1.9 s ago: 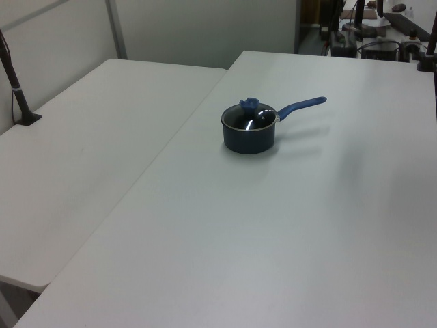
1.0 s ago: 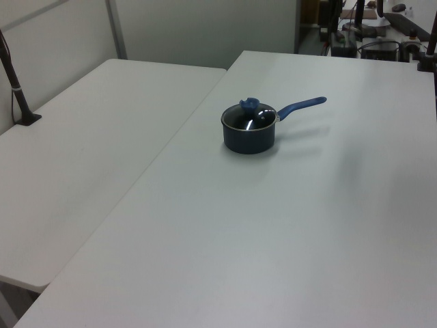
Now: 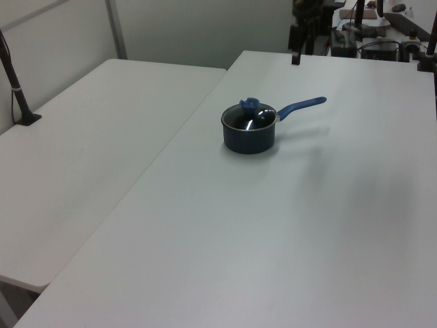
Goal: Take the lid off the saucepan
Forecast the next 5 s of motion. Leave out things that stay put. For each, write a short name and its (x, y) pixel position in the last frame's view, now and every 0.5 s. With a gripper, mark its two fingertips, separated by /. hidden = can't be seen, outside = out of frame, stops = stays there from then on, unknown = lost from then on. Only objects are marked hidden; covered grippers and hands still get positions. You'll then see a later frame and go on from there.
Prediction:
gripper: (308, 57)/(295, 66) (276, 87)/(256, 95) (268, 94)/(247, 102) (261, 107)/(239, 116) (258, 106)/(235, 113) (257, 101)/(235, 110) (257, 105)/(235, 115) (256, 102)/(234, 111) (254, 104)/(236, 112) stops

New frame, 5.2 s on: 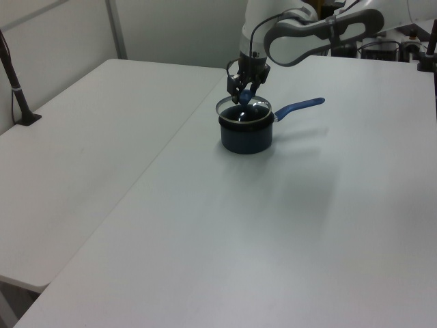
glass lid with blue knob: (244, 108) (244, 95) (256, 94) (276, 108) (298, 134) (314, 160) (318, 174) (317, 182) (314, 189) stops
gripper: (251, 96)/(236, 103) (252, 83)/(236, 89) (264, 81)/(249, 87) (282, 95)/(268, 103) (304, 122)/(293, 132) (314, 143)/(304, 155) (317, 161)/(309, 174) (317, 167)/(310, 181) (318, 176)/(311, 191) (312, 161)/(301, 180) (320, 119)/(309, 137)

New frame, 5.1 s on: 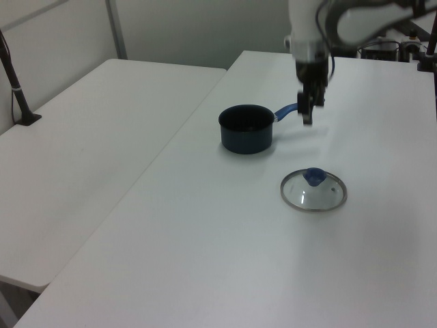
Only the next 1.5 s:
gripper: (319, 107)/(308, 124) (321, 57)/(310, 70) (328, 54)/(317, 67) unknown

